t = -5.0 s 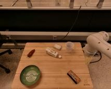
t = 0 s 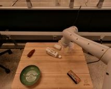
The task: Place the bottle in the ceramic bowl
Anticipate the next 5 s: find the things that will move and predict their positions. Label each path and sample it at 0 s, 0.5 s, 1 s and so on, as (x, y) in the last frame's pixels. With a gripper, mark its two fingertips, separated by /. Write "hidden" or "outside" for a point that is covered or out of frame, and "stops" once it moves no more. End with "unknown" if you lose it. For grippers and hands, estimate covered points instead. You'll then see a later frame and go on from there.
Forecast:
robot's right gripper: (64, 54)/(59, 44) (62, 53)/(57, 44) (60, 53)/(55, 44) (59, 53)/(54, 45) (59, 54)/(54, 46) (58, 55)/(54, 47) (59, 55)/(54, 47) (59, 56)/(52, 49) (56, 58)/(50, 51) (55, 58)/(49, 50) (54, 58)/(50, 52)

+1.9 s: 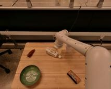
white plastic bottle: (53, 53) (53, 53) (53, 53) (53, 53) (53, 53) (53, 53) (52, 53) (51, 54) (50, 55) (49, 56) (47, 57)
robot's right gripper: (59, 54)/(54, 46) (58, 55)/(54, 47) (59, 55)/(54, 47) (59, 56)/(53, 49) (56, 58)/(50, 51) (55, 58)/(49, 50) (54, 58)/(50, 52) (53, 56)/(51, 54) (52, 55)/(51, 54) (51, 55)/(50, 54) (49, 57)/(48, 57)

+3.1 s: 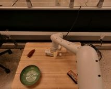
white plastic bottle: (52, 53) (51, 54) (50, 55) (48, 56) (47, 57) (46, 58) (44, 59) (43, 60) (41, 61) (40, 62) (39, 62)
robot's right gripper: (54, 58)/(50, 52) (53, 55)/(52, 54) (52, 55)/(51, 54) (50, 55)/(50, 55) (48, 57)/(48, 57) (47, 59)/(46, 59) (45, 61)/(45, 60) (43, 60)/(43, 60) (40, 62)/(40, 61) (40, 63)/(39, 63) (40, 63)/(39, 63)

